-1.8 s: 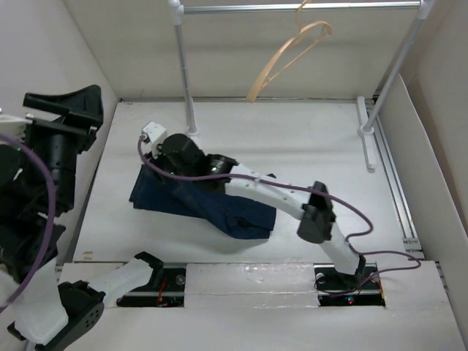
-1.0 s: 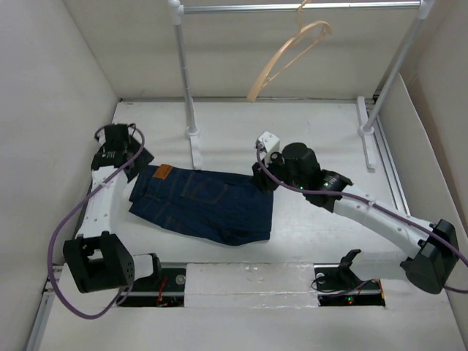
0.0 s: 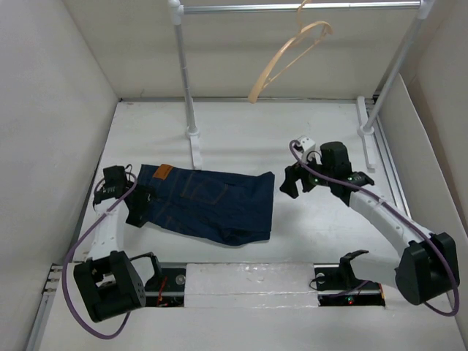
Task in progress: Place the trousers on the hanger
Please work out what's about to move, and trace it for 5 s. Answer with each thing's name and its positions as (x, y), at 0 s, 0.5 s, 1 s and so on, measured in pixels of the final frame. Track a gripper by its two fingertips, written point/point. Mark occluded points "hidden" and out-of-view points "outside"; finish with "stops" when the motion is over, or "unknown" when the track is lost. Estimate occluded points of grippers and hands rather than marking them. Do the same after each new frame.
beige clothes hanger: (290, 53) (290, 53) (290, 53) (290, 53) (290, 53) (290, 53) (290, 53) (290, 53) (283, 54) stops
robot's left gripper: (146, 219)/(154, 199) (153, 212)/(154, 211) (144, 189)/(144, 187) (164, 168)/(175, 156) (197, 187)/(208, 179) (184, 172)/(196, 162) (223, 178)/(225, 177) (239, 192)/(242, 192) (241, 201)/(244, 201) stops
robot's right gripper: (280, 188)/(294, 177) (268, 198)/(275, 193) (270, 176)/(276, 174) (263, 211)/(274, 205) (260, 204)/(260, 204) (268, 188)/(281, 183) (300, 92)/(313, 84) (267, 76)/(278, 75) (262, 57)/(267, 56) (260, 58)/(260, 58) (260, 55)/(264, 55)

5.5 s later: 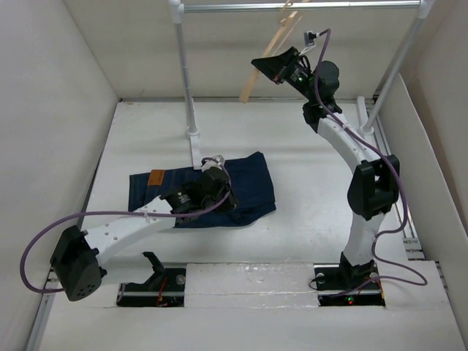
dark blue denim trousers: (206, 194) (206, 194) (206, 194) (206, 194) (206, 194) (206, 194) (206, 194) (206, 194) (206, 194) (210, 194) (240, 187)
beige clothes hanger: (273, 46) (293, 56) (294, 108) (289, 146) (293, 167) (283, 189) (279, 193) (277, 186) (273, 182) (272, 182) (253, 189)
robot's left gripper: (234, 203)/(237, 202) (239, 157)/(250, 155) (259, 120)/(273, 118) (276, 149)/(289, 149) (287, 154)/(290, 154) (280, 176)/(283, 175) (273, 177)/(275, 177) (271, 174)/(273, 173) (265, 170)/(267, 169) (262, 170)/(264, 169) (245, 177)/(247, 176)
robot's right gripper: (253, 60)/(254, 60) (269, 76)/(269, 76) (275, 136)/(275, 136) (274, 179)/(274, 179) (277, 190)/(278, 190) (290, 195)/(296, 192) (288, 190)/(290, 189) (273, 175)/(279, 174) (264, 177)/(270, 176) (271, 178)/(271, 178) (301, 172)/(301, 172)

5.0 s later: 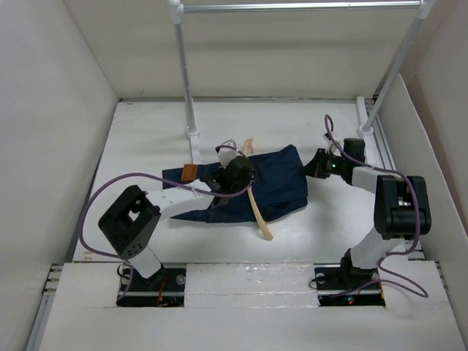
dark blue denim trousers: (240, 187) (245, 187) (246, 175) (283, 143) (273, 157) (276, 153) (277, 145) (290, 125) (317, 90) (336, 82) (358, 84)
beige clothes hanger: (253, 189) (246, 187) (253, 167) (273, 131) (273, 142) (275, 136) (280, 126) (295, 104) (322, 67) (350, 58) (374, 58)
robot's left gripper: (246, 176)/(248, 176) (238, 177)/(240, 176) (253, 149)/(256, 149) (272, 111)/(276, 110) (276, 119)/(279, 119) (275, 119)/(278, 119) (268, 100)/(277, 99) (224, 75)/(256, 69) (219, 124)/(249, 121) (215, 143)/(244, 139) (215, 151)/(243, 147)
robot's right gripper: (299, 171)/(299, 171) (305, 175)/(305, 175) (302, 168)/(313, 168) (277, 162)/(287, 149) (258, 143)/(272, 137) (252, 157)/(257, 156) (258, 144)/(258, 144) (275, 120)/(275, 120) (313, 63)/(313, 63) (335, 51)/(335, 51) (363, 51)/(363, 51)

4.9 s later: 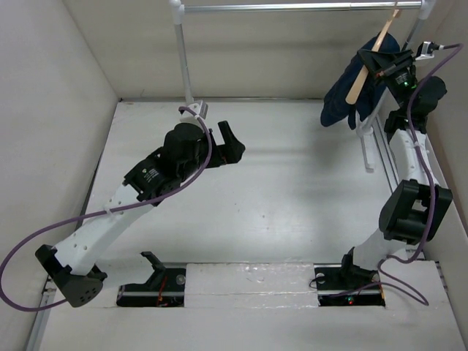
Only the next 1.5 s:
dark blue denim trousers: (358, 83) (356, 90) (360, 103) (367, 115)
beige clothes hanger: (373, 57) (377, 60) (384, 62) (388, 62)
robot's left gripper: (215, 150)/(244, 146) (214, 152)/(242, 148) (214, 151)/(242, 148) (207, 132)/(237, 129)
robot's right gripper: (360, 49)/(360, 49) (363, 56)/(363, 57) (385, 52)/(390, 61) (361, 86)/(386, 80)

